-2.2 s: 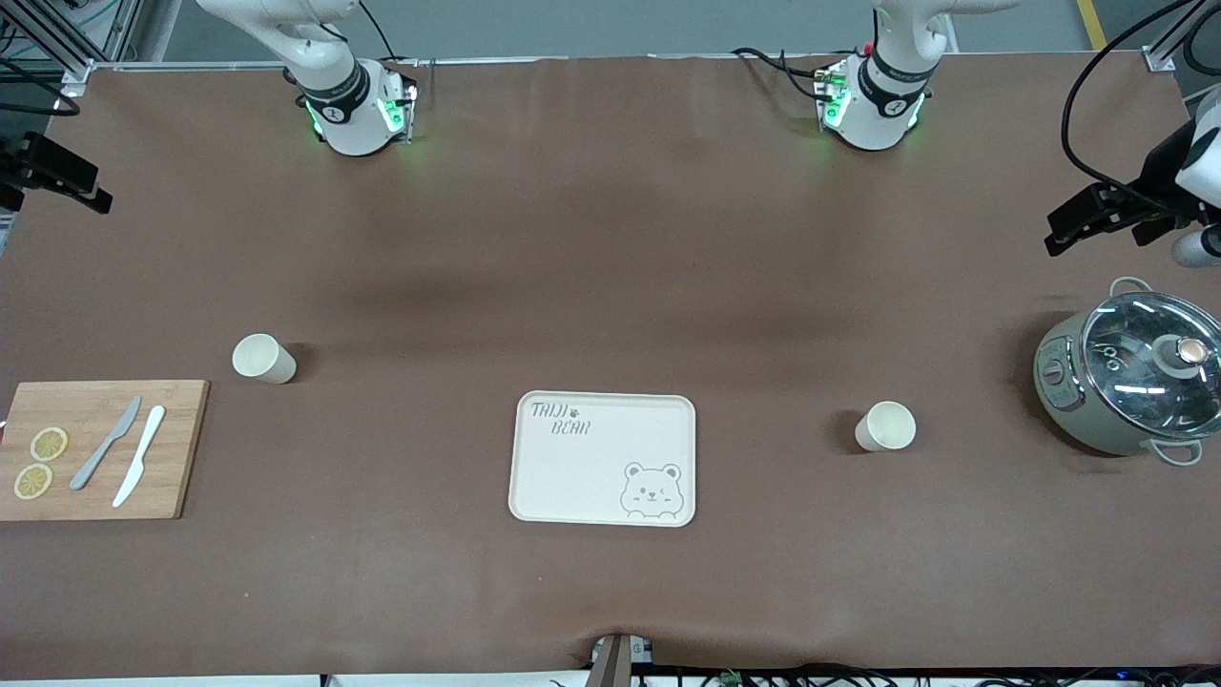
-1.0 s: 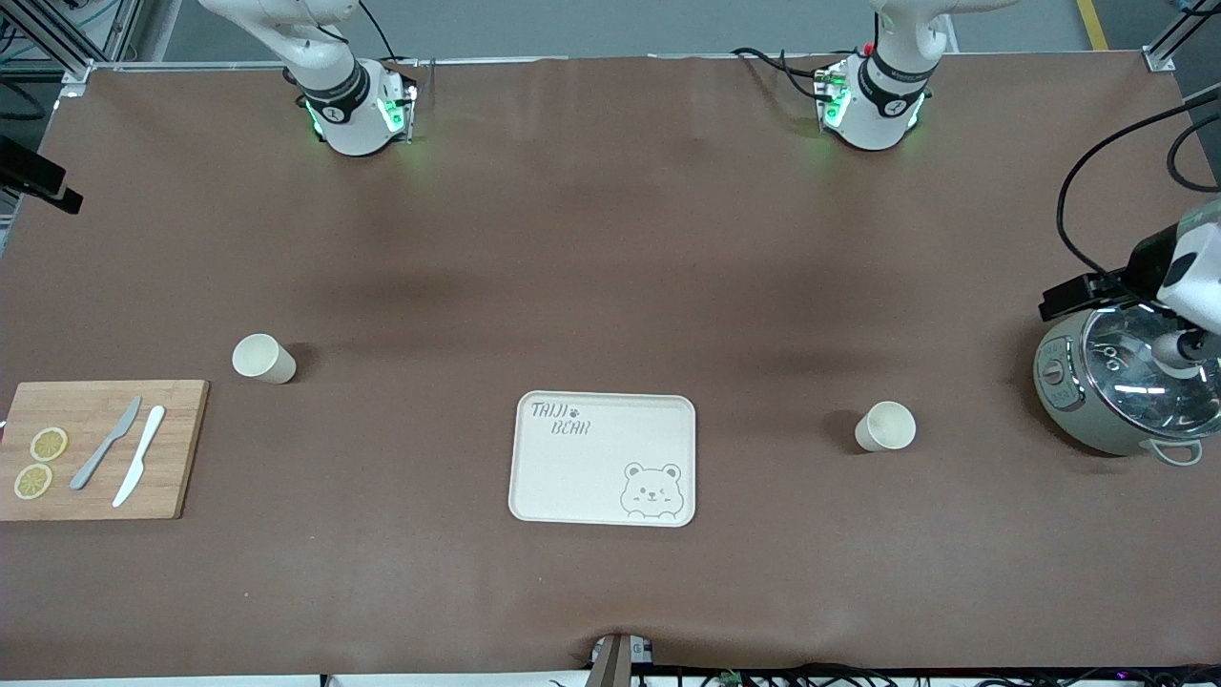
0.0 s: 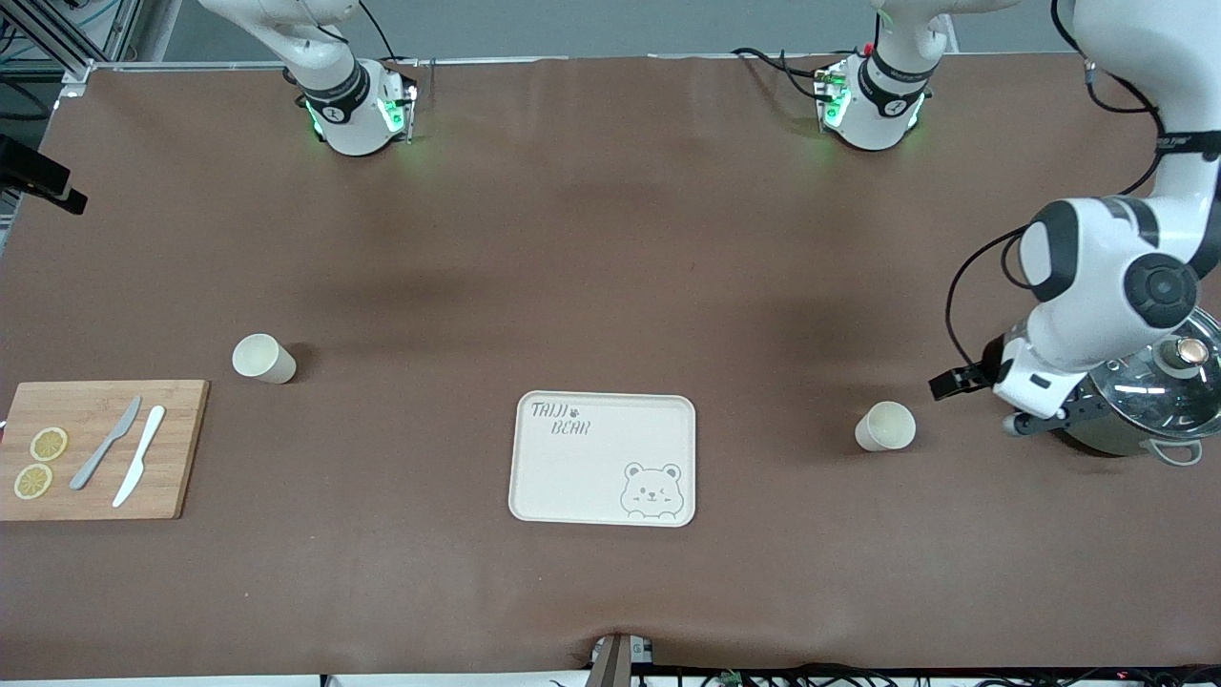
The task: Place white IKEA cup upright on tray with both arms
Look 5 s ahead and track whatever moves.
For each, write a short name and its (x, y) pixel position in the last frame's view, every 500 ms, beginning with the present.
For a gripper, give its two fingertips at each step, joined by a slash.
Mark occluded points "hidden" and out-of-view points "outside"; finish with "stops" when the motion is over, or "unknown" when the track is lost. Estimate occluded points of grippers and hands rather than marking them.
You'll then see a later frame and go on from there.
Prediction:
white cup: (885, 426) (885, 426) (885, 426) (882, 425) (852, 435) (779, 450) (692, 450) (661, 443) stops
white cup: (263, 359) (263, 359) (263, 359) (263, 359) (263, 359) (263, 359) (263, 359) (262, 359) (258, 359) (309, 382) (414, 397)
robot's left gripper: (939, 395)/(992, 382) (905, 410)/(950, 400) (894, 425)/(930, 416) (896, 423)/(903, 421) (876, 434)/(878, 434) (798, 449)/(800, 448) (695, 450)/(697, 449) (665, 437)/(668, 435) (656, 451)/(689, 429) (726, 437)/(775, 405) (814, 404)/(871, 371)
robot's right gripper: (2, 201)/(81, 206) (7, 208)/(85, 214) (50, 247)/(121, 250) (130, 319)/(189, 323) (172, 342)/(225, 347) (201, 345)/(250, 350) (213, 346)/(251, 352) (240, 347)/(250, 349) (237, 352)/(238, 352) (269, 371)/(270, 371) (395, 383)/(396, 383)

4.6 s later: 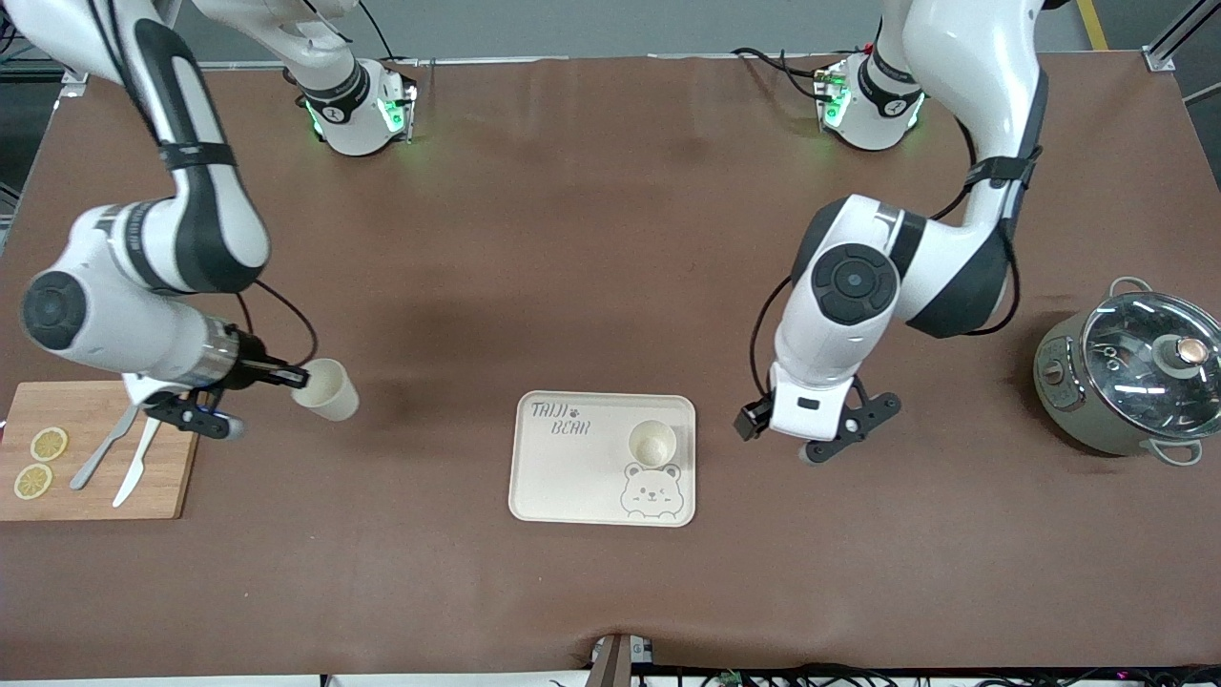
white cup: (326, 389) (440, 401) (482, 414) (524, 428) (544, 436) stops
robot's left gripper: (754, 431)/(806, 398) (837, 394)/(897, 362) (892, 379)/(958, 351) (970, 338)/(1043, 313) (1016, 288)/(1095, 270) (1025, 260)/(1102, 245) (1024, 242)/(1102, 230) (1006, 235)/(1088, 230) (1048, 241)/(1129, 239) (1037, 237)/(1119, 235) (1026, 238)/(1106, 232)
robot's right gripper: (304, 379)/(306, 380) (432, 385)/(433, 386) (503, 411)/(504, 412) (531, 416)/(532, 417) (515, 411)/(531, 432) (453, 390)/(489, 431) (299, 371)/(348, 406) (127, 342)/(193, 355) (39, 263)/(122, 260) (29, 205)/(118, 200) (37, 206)/(125, 200)

